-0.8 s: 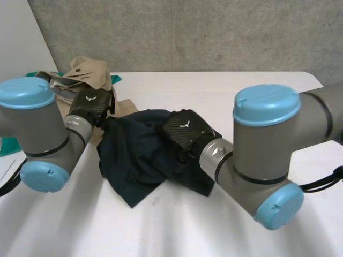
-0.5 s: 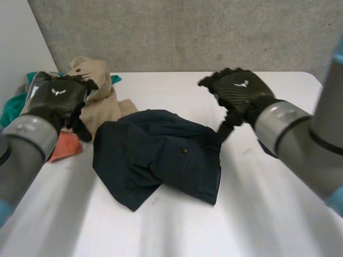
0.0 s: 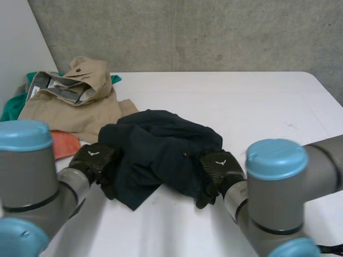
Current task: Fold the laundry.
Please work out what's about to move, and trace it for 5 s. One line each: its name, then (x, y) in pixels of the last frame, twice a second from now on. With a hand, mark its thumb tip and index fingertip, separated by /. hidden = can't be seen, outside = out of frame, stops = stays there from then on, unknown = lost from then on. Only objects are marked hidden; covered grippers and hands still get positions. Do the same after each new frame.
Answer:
dark navy shorts: (156, 155) (154, 75) (165, 112) (170, 135) (167, 137) (164, 139) (166, 141) (175, 105) (181, 56) (177, 3) (187, 92)
left robot hand: (111, 197)/(118, 166) (54, 64)/(65, 24) (92, 75)/(98, 30) (122, 119)/(129, 67) (131, 178)/(146, 137) (99, 171)/(112, 131) (99, 185)/(112, 160) (54, 91)/(69, 75) (19, 19)/(35, 5) outside outside
right robot hand: (199, 206)/(198, 177) (270, 33)/(259, 11) (254, 64)/(254, 25) (243, 117)/(241, 68) (225, 180)/(209, 139) (221, 176)/(208, 151) (228, 174)/(216, 154) (282, 90)/(268, 74) (320, 28)/(305, 13) outside outside

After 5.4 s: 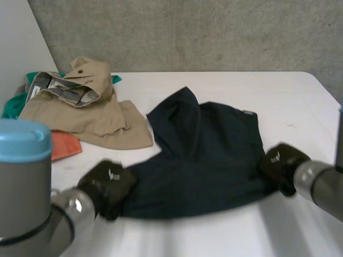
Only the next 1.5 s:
dark navy shorts: (196, 163) (193, 178) (190, 177) (186, 174)
left robot hand: (113, 217)/(129, 198) (122, 195)/(136, 179) (140, 139)/(150, 125) (112, 155)/(128, 117)
right robot hand: (285, 192)/(264, 175) (284, 202)/(262, 183) (272, 195)/(254, 175) (265, 195)/(246, 172)

